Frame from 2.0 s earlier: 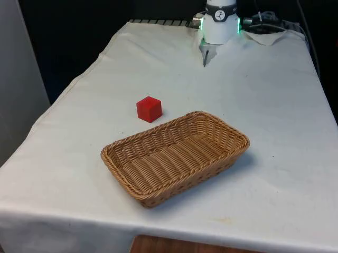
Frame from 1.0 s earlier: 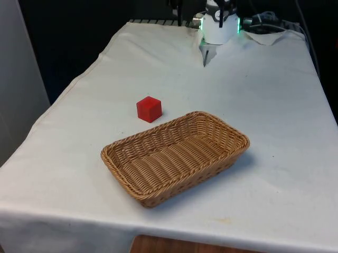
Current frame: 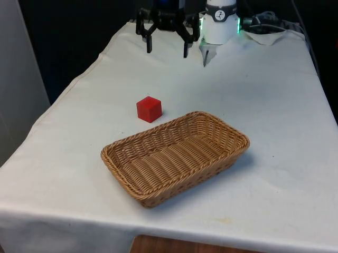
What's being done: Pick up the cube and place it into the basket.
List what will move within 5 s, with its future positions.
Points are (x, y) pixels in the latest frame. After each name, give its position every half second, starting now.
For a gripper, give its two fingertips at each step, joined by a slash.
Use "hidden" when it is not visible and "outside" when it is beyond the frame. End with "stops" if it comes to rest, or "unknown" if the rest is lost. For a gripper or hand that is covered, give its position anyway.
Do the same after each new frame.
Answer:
red cube: (149, 109) (149, 109) (149, 109) (149, 109) (149, 109) (149, 109) (149, 109) (148, 109) (148, 109) (147, 109) (146, 99)
black two-finger gripper: (149, 52)/(185, 57) (140, 62)/(174, 68) (135, 71)/(167, 79) (136, 79)/(166, 88) (137, 87)/(165, 97) (136, 94)/(162, 106) (133, 101)/(157, 114) (135, 102)/(156, 114) (137, 103)/(155, 114) (139, 103)/(154, 114) (138, 93)/(153, 105)

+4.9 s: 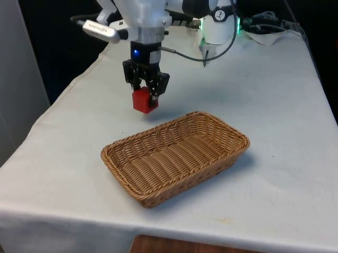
red cube: (145, 100) (147, 93) (151, 94) (156, 105) (162, 117) (168, 130) (174, 144) (177, 152) (176, 155) stops
black two-finger gripper: (137, 94)/(152, 106) (138, 87)/(154, 100) (142, 87)/(159, 101) (147, 98)/(165, 113) (152, 109)/(171, 124) (158, 122)/(177, 138) (165, 137)/(183, 153) (166, 143)/(188, 159) (161, 141)/(191, 158) (158, 122)/(191, 140) (155, 100)/(189, 116)

